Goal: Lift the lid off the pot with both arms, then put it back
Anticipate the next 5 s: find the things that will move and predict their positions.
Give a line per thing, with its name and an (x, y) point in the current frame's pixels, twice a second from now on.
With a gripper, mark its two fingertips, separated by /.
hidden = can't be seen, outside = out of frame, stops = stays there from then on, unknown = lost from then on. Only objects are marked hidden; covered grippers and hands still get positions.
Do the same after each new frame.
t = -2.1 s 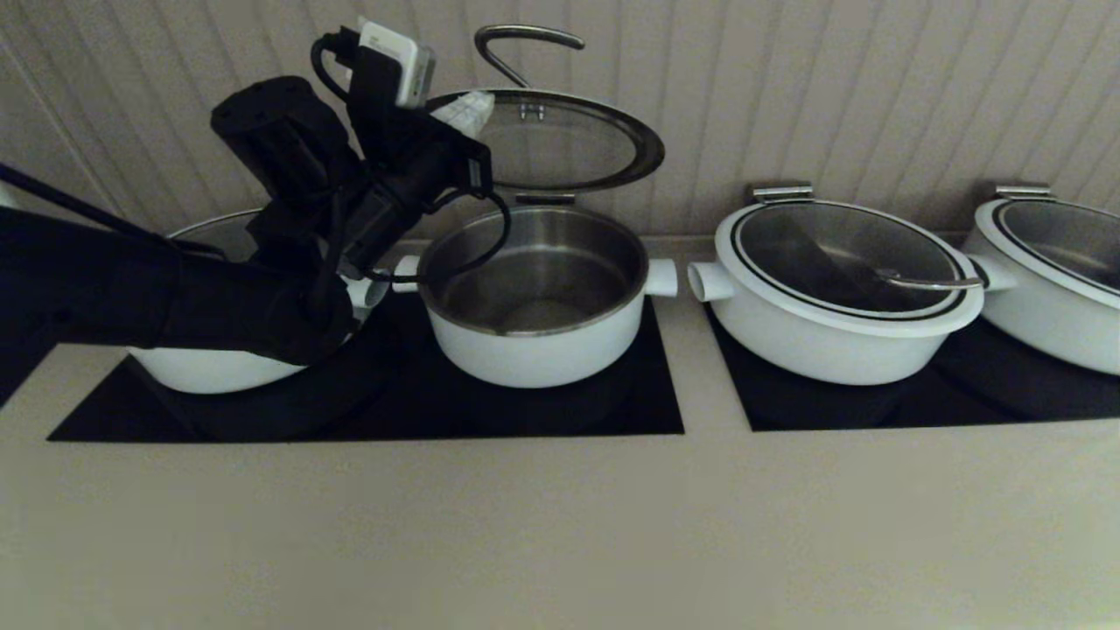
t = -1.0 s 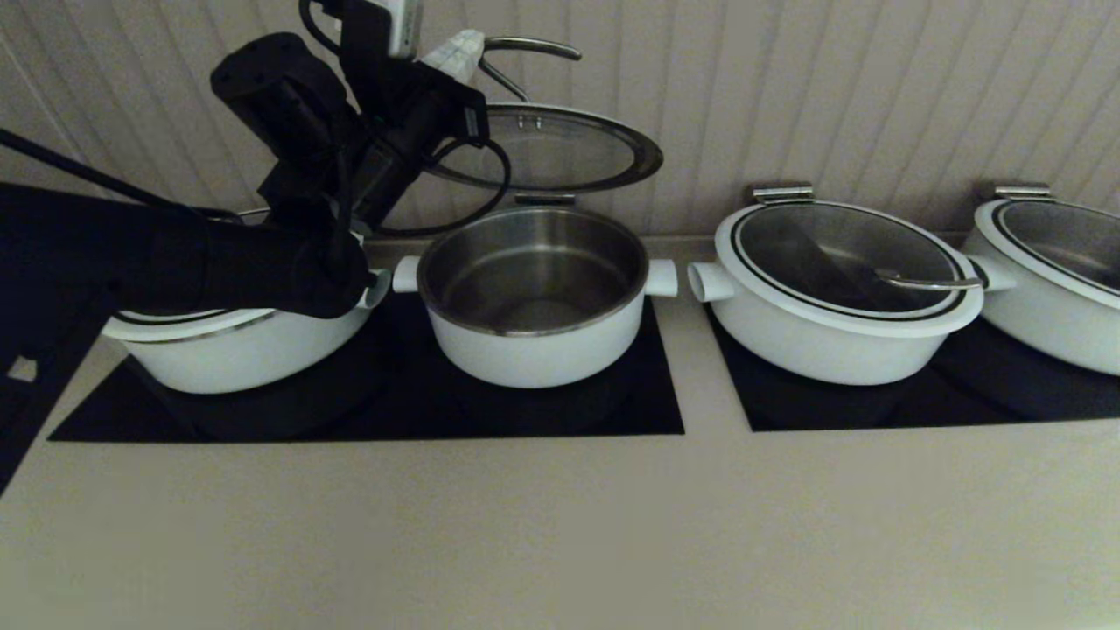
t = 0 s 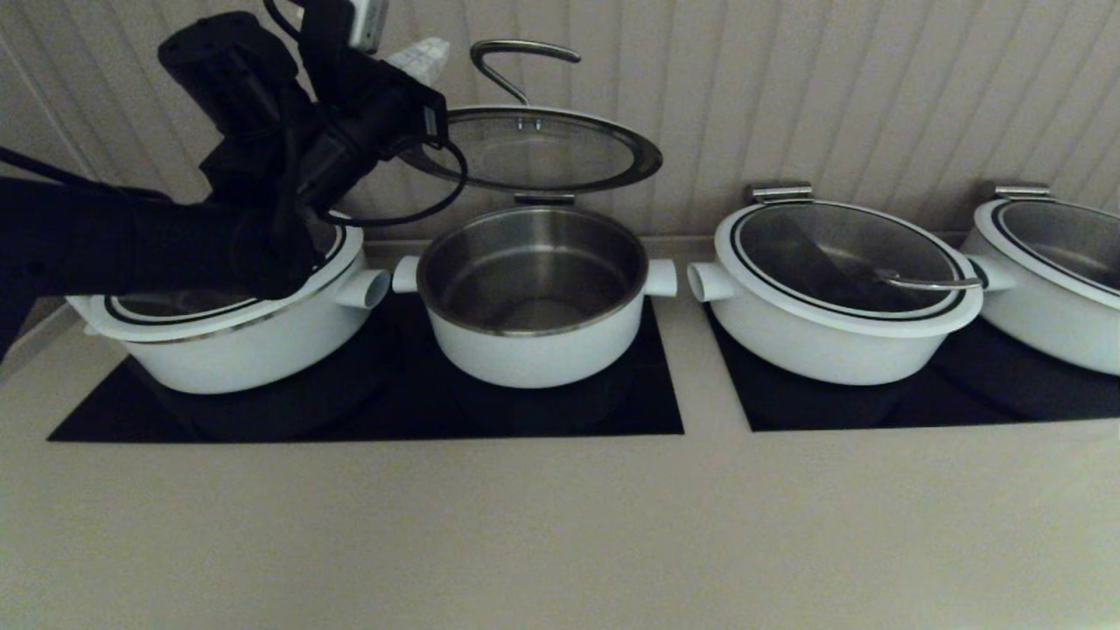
glass pot lid with white rim and metal handle: (530, 147) (530, 147) (530, 147) (530, 147) (530, 147) (530, 150) (529, 164) (529, 173) (529, 180) (529, 192) (529, 198)
robot's left gripper: (437, 35)/(440, 36) (435, 34)/(438, 36) (431, 14)/(434, 16) (431, 38)/(433, 40) (437, 64)/(440, 67) (441, 80)/(443, 82) (451, 93)/(453, 95) (452, 117)/(454, 119) (450, 125)/(452, 127) (448, 148)/(450, 150) (448, 167)/(450, 169)

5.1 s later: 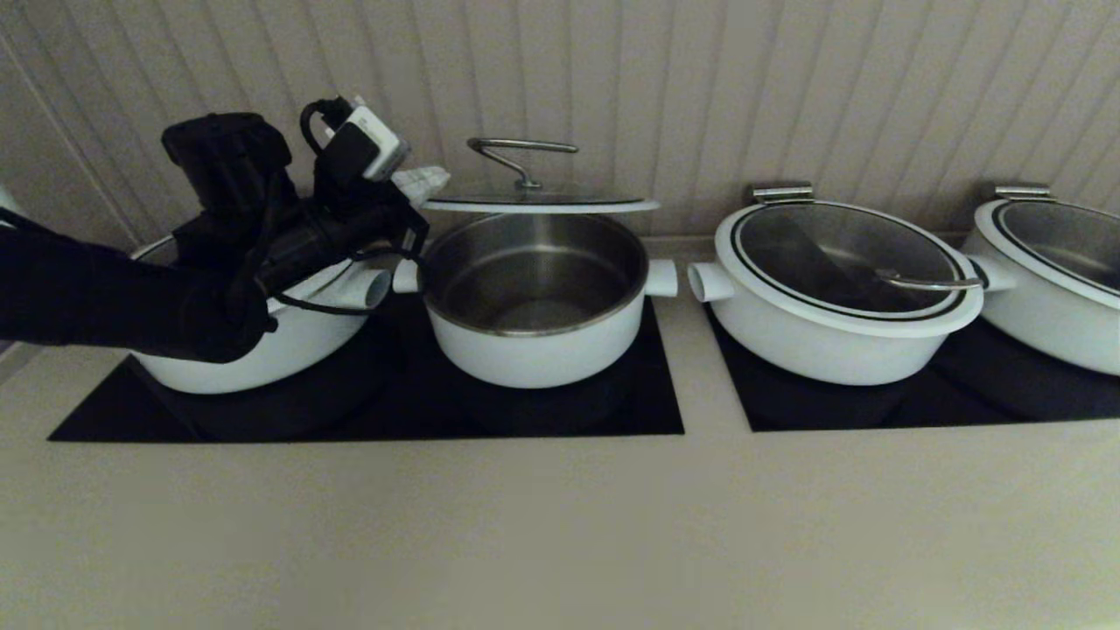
glass pot lid with white rim and metal handle: (529, 200) (529, 211) (529, 222) (529, 235) (529, 243) (530, 251) (530, 257) stops
robot's left gripper: (447, 167)/(449, 169) (449, 191)/(451, 193) (453, 209)/(456, 210) (459, 232)/(461, 234) (460, 248)/(462, 250) (474, 260)/(476, 262) (480, 281)/(481, 283) (479, 298)/(480, 300) (478, 302)/(479, 305) (475, 310)/(477, 312) (472, 316)/(474, 318)

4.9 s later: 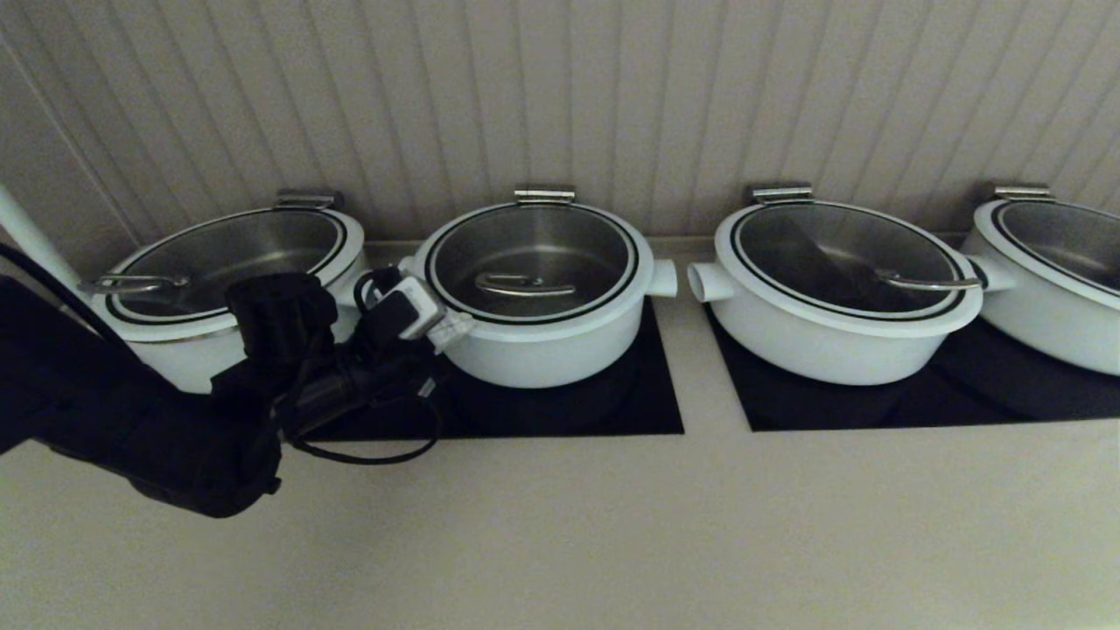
robot's left gripper: (473, 317)/(475, 319) (468, 307)/(470, 309) (460, 306)/(462, 308) (442, 310)/(444, 312) (355, 319)/(358, 321) (222, 385)/(226, 387) (143, 481)/(148, 482) (99, 610)/(104, 611) outside outside outside

